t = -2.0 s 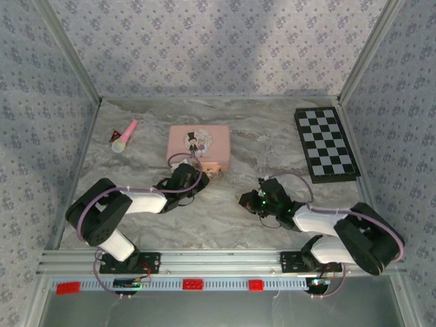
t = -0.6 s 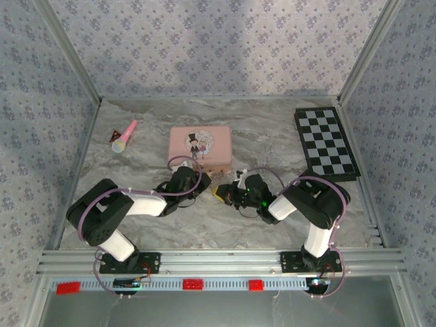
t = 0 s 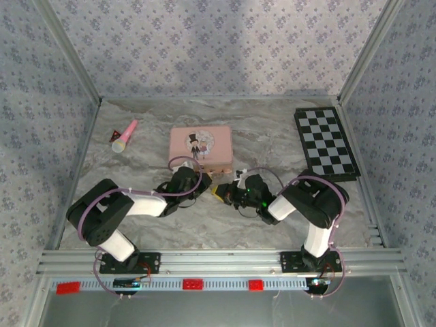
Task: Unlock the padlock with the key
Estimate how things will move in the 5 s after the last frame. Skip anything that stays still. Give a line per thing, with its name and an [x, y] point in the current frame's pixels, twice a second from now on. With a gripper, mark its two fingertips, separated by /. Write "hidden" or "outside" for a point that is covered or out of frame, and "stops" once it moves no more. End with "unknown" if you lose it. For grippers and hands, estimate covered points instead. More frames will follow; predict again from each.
robot's right gripper: [213, 191]/[213, 191] [214, 192]/[214, 192] [214, 189]/[214, 190] [214, 189]/[214, 189] [215, 188]/[215, 189] [215, 186]/[215, 186] [215, 183]/[215, 183] stops

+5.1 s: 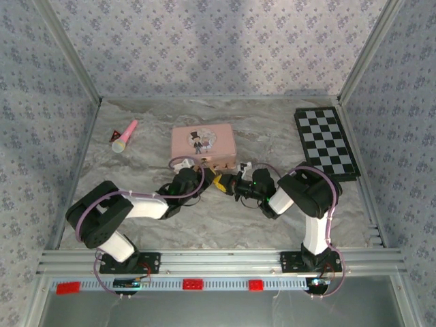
robot's right gripper: [215, 180]/[215, 180] [221, 177]/[222, 182] [230, 179]/[233, 182] [229, 189]/[237, 184] [221, 198]/[226, 191] [215, 196]/[219, 190] [216, 192]/[219, 187] [216, 190]/[219, 186] [215, 189]/[217, 186] stops

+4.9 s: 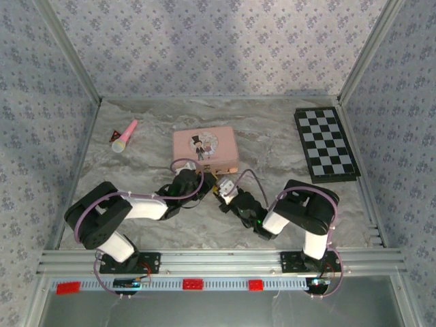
robot's left gripper: [215, 179]/[216, 177] [216, 179]/[217, 177] [216, 181]/[217, 180] [211, 180]/[216, 173] [187, 172]/[195, 166] [156, 172]/[168, 166] [166, 167]/[177, 162] [172, 167]/[182, 163] [179, 167]/[190, 162] [182, 167]/[193, 162] [182, 170]/[193, 164]
robot's right gripper: [216, 186]/[218, 184] [217, 186]/[218, 186] [217, 189]/[218, 189] [220, 190]/[221, 190] [222, 192]/[227, 191] [217, 178]/[224, 177] [218, 179]/[227, 178] [214, 178]/[222, 177] [213, 177]/[219, 176] [214, 175]/[216, 175] [217, 173]/[217, 173]

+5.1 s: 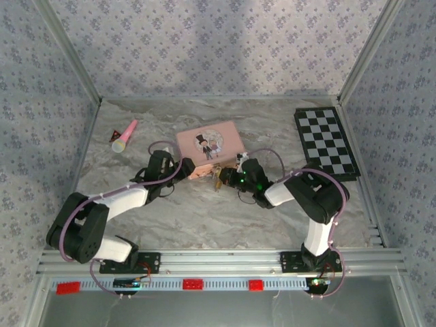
brass padlock: [217, 179] [220, 175] [223, 170] [227, 166] [230, 164] [237, 163] [245, 166] [255, 182] [256, 196] [254, 199] [251, 202]
small metal key: [217, 189] [218, 185] [219, 179] [221, 174] [223, 171] [230, 169] [240, 173] [252, 191] [256, 208] [255, 210] [254, 212]
robot's left gripper: [182, 171]/[192, 164] [189, 171]/[199, 164] [195, 171]/[205, 165] [195, 171]/[205, 165] [195, 171]/[205, 164] [196, 170]/[206, 163] [193, 165]/[205, 160] [172, 174]/[185, 173] [163, 186]/[178, 187] stops
robot's right gripper: [219, 172]/[219, 173] [224, 169]/[224, 169] [229, 165]/[229, 165] [233, 161]/[233, 162] [237, 159]/[237, 160] [243, 157]/[243, 157] [252, 161]/[252, 161] [256, 174]/[256, 174] [257, 194]/[258, 194] [249, 195]/[249, 195] [249, 195]/[254, 195]

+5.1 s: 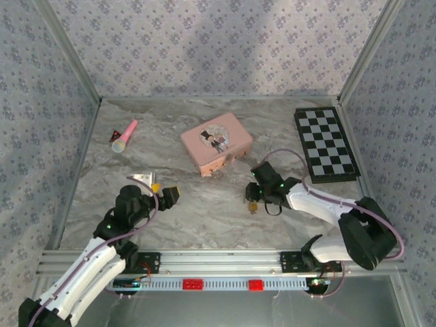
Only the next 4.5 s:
robot's left gripper: [160, 186]/[177, 187] [136, 178]/[157, 171] [112, 165]/[137, 156] [112, 167]/[138, 162] [121, 160]/[146, 159] [124, 158]/[148, 157] stops
robot's right gripper: [249, 193]/[256, 194] [252, 166]/[265, 165] [258, 159]/[283, 156] [279, 159]/[306, 160] [290, 164]/[316, 166] [293, 163]/[319, 165] [298, 159]/[323, 162] [290, 160]/[313, 161] [292, 155]/[315, 156] [292, 155]/[315, 156]

